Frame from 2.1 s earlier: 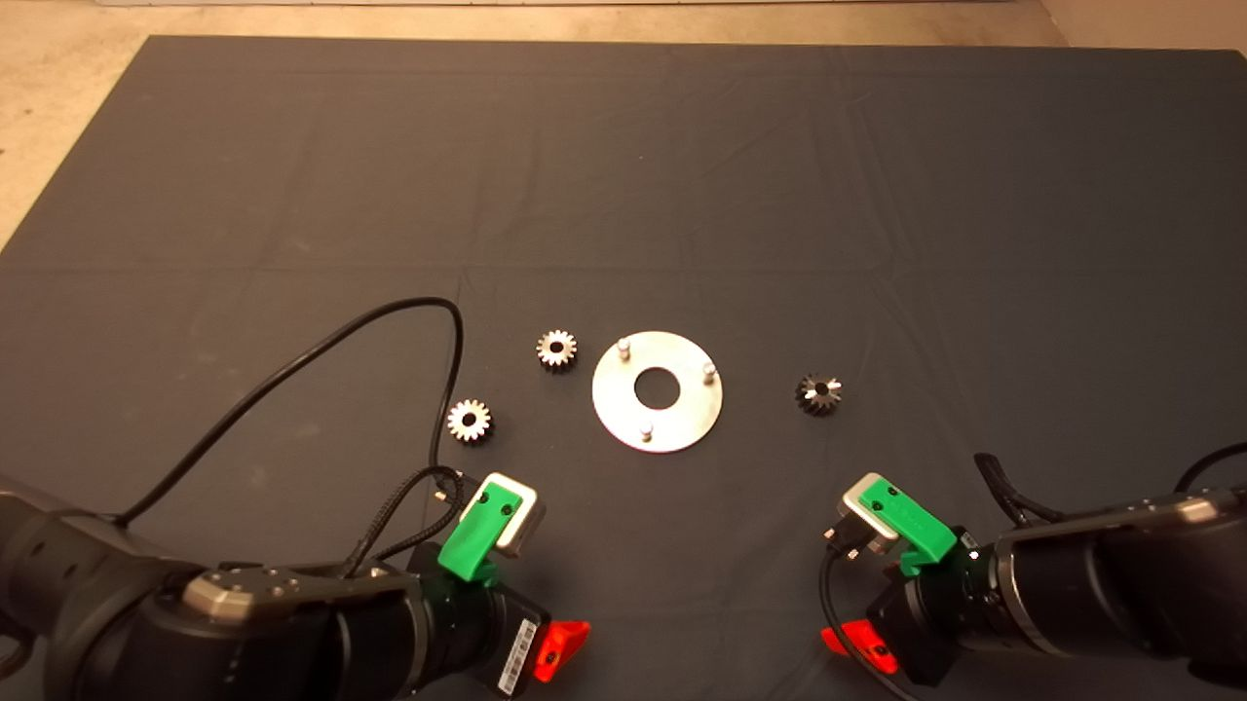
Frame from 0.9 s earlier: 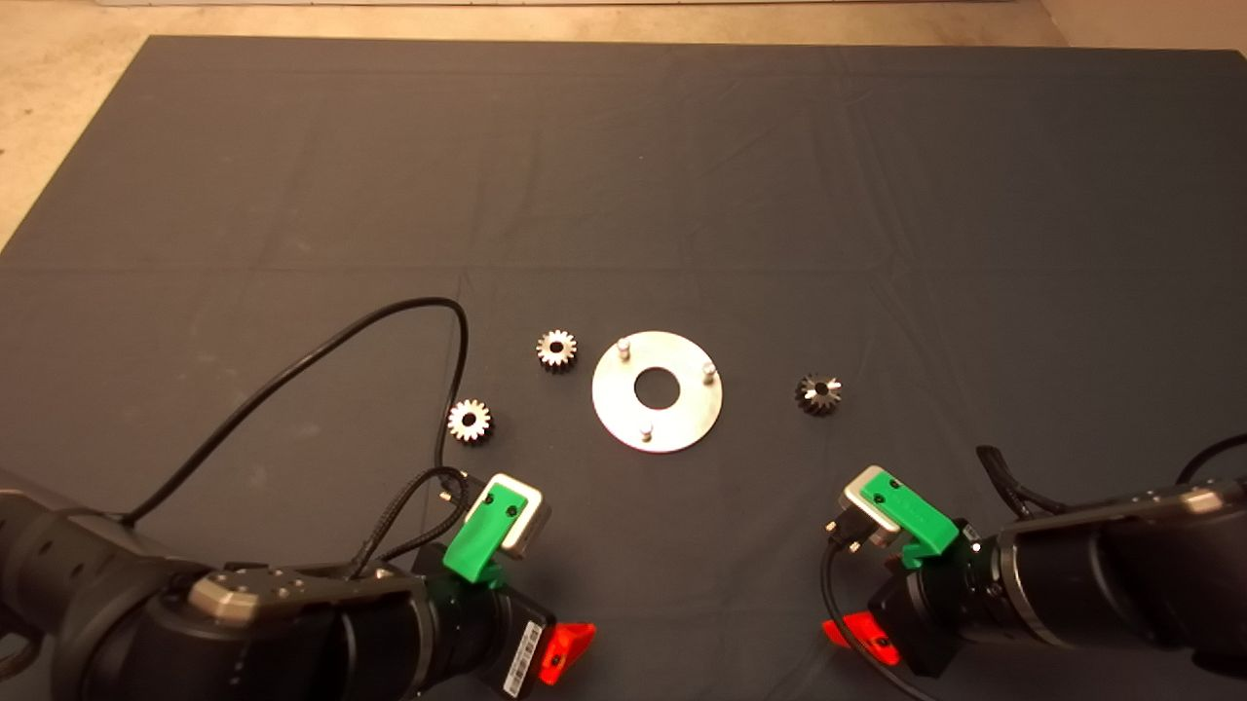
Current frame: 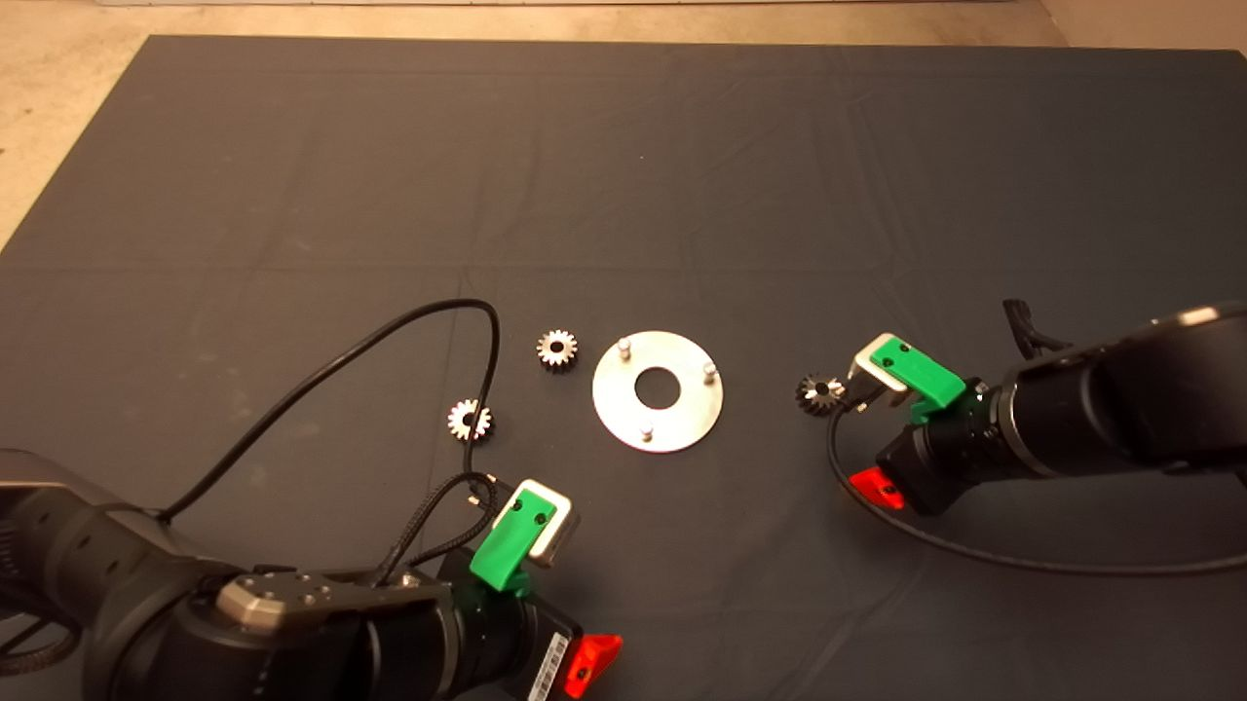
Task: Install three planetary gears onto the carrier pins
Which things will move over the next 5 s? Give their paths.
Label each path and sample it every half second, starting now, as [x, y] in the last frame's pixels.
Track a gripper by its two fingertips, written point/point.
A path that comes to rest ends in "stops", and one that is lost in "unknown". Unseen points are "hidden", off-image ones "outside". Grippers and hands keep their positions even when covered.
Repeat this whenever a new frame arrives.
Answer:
robot's left gripper: [520, 582]/[607, 638] [527, 584]/[614, 641] [538, 586]/[625, 646] stops
robot's right gripper: [850, 486]/[906, 437] [852, 444]/[910, 402] [827, 427]/[884, 387] [818, 422]/[874, 386] [802, 411]/[857, 380] [799, 415]/[854, 385] [803, 411]/[856, 381] [807, 405]/[854, 379] [798, 400]/[839, 377] [799, 399]/[835, 379] [798, 411]/[834, 390]

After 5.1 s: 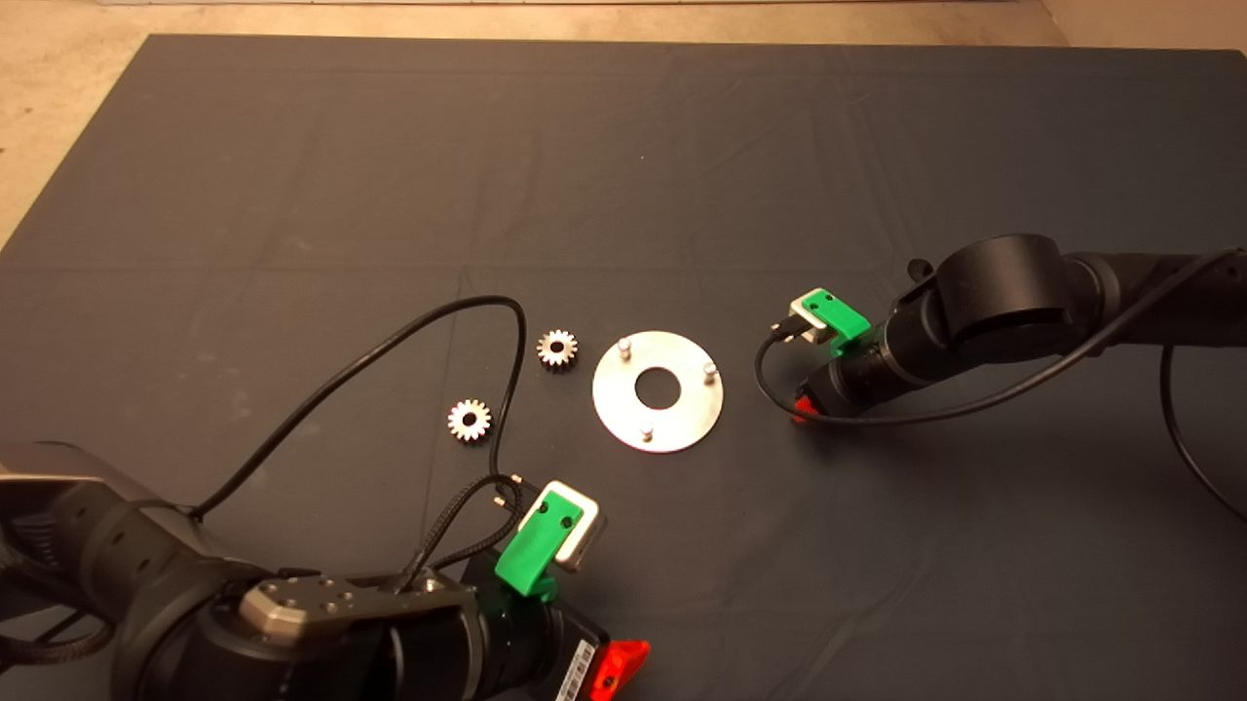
small steel gear: [818, 395] [818, 395] [818, 395] [818, 395] [818, 395] [818, 396] [817, 395] [814, 388] [806, 375] [781, 360] [741, 358]
robot's right gripper: [799, 412]/[834, 391] [805, 410]/[834, 393] [808, 409]/[833, 394] [811, 407]/[833, 395] [811, 408]/[832, 395] [811, 408]/[832, 395] [812, 408]/[831, 396] [810, 414]/[828, 401] [811, 368]/[830, 352] [772, 378]/[790, 361] [744, 372]/[762, 355]

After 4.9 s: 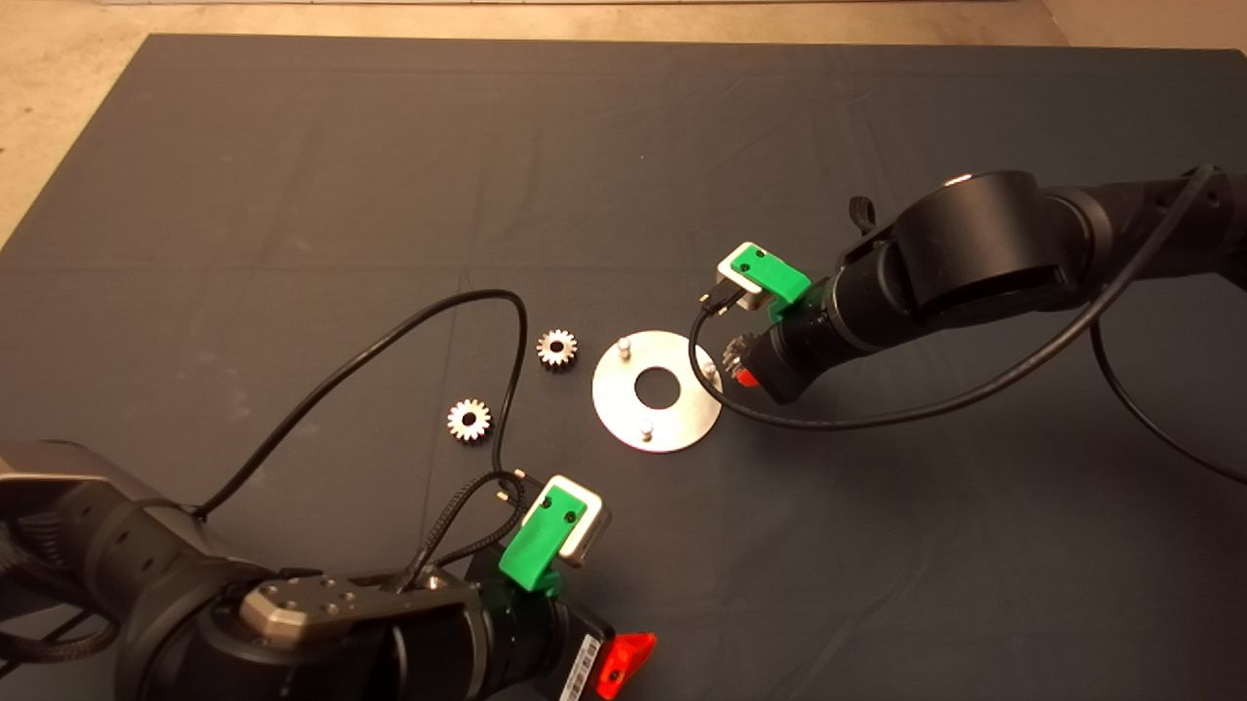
small steel gear: [744, 358] [731, 356] [729, 356] [724, 356] [717, 356] stops
robot's right gripper: [746, 372]/[764, 355] [729, 372]/[746, 355] [731, 370]/[749, 353] [724, 366]/[742, 350] [717, 371]/[734, 355] stops

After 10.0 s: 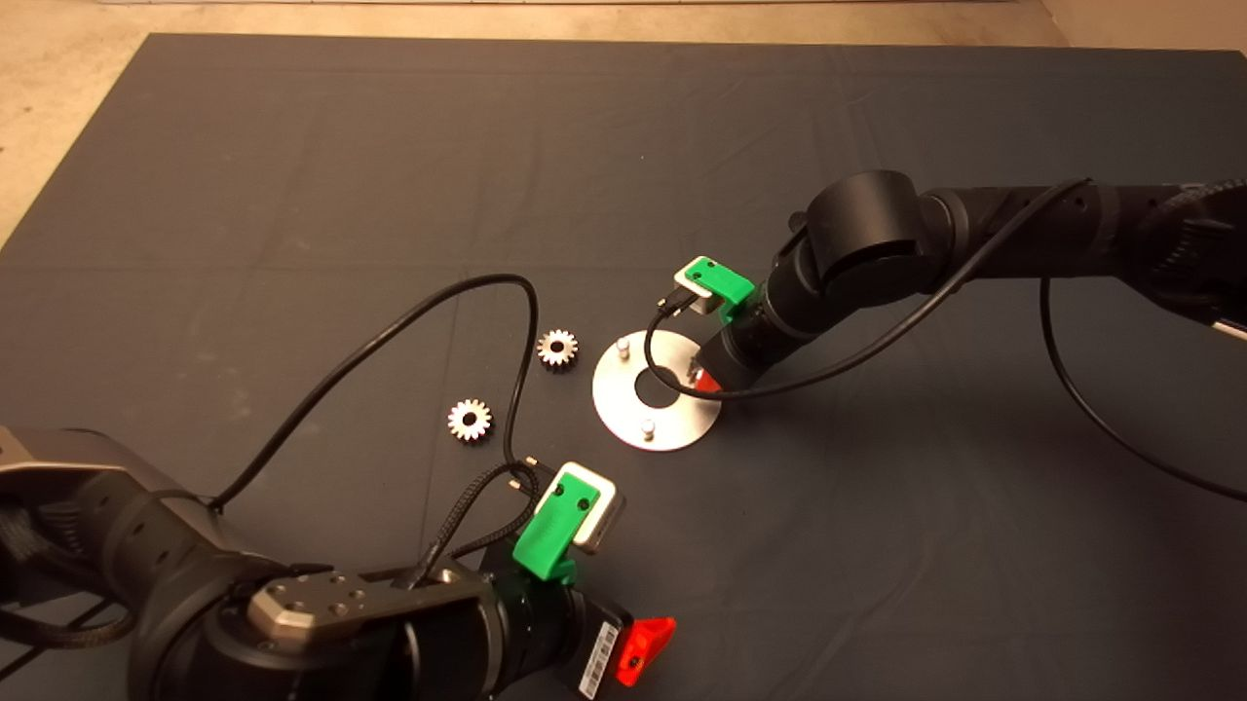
robot's left gripper: [569, 561]/[659, 619] [566, 560]/[656, 617] [565, 560]/[655, 617] [568, 563]/[658, 622] [537, 544]/[623, 602] [450, 520]/[530, 576] [414, 489]/[489, 549] [388, 445]/[463, 492] [379, 391]/[456, 436] [388, 391]/[469, 426] [404, 403]/[484, 442]
robot's right gripper: [703, 385]/[733, 359] [704, 394]/[740, 361] [826, 434]/[862, 390] [933, 518]/[969, 458] [914, 529]/[950, 470] [926, 534]/[962, 474] [921, 549]/[954, 487] [920, 559]/[953, 497] [920, 580]/[952, 518] stops

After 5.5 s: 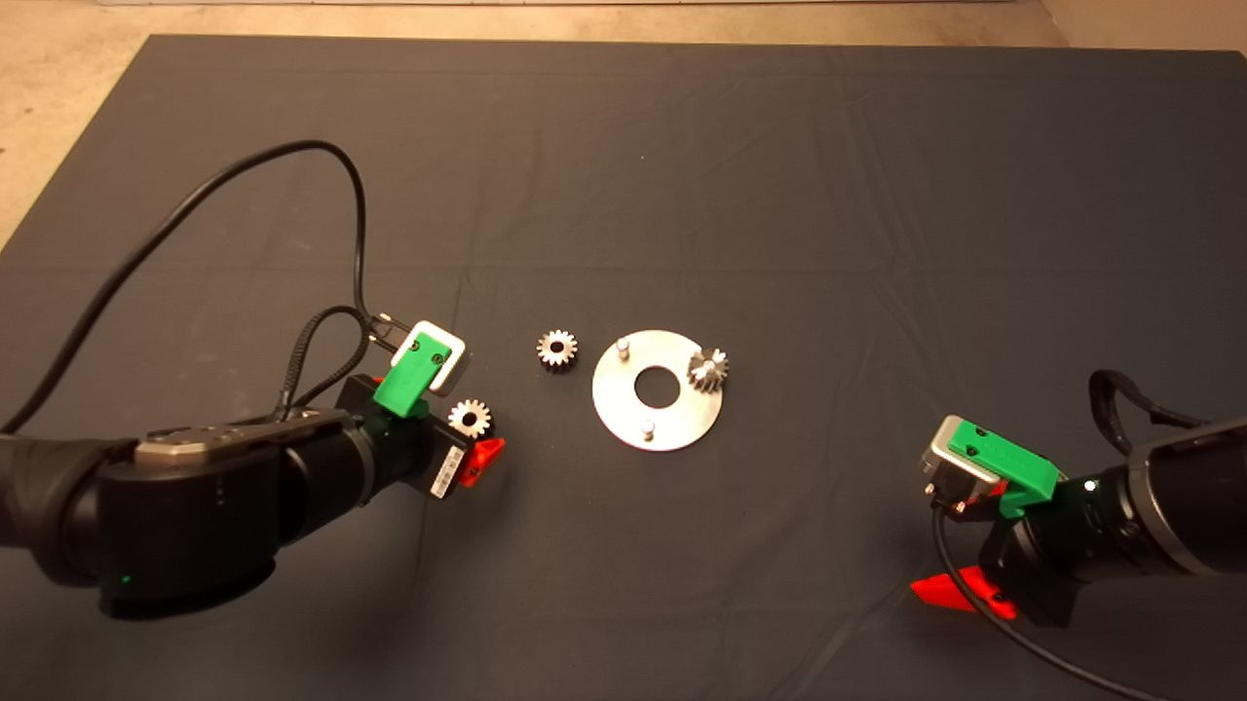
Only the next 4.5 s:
robot's left gripper: [413, 396]/[492, 439] [423, 406]/[501, 450] [423, 397]/[501, 441] [430, 392]/[507, 435] [431, 398]/[507, 439] [437, 399]/[510, 438] [437, 406]/[510, 445] [436, 414]/[507, 452] stops

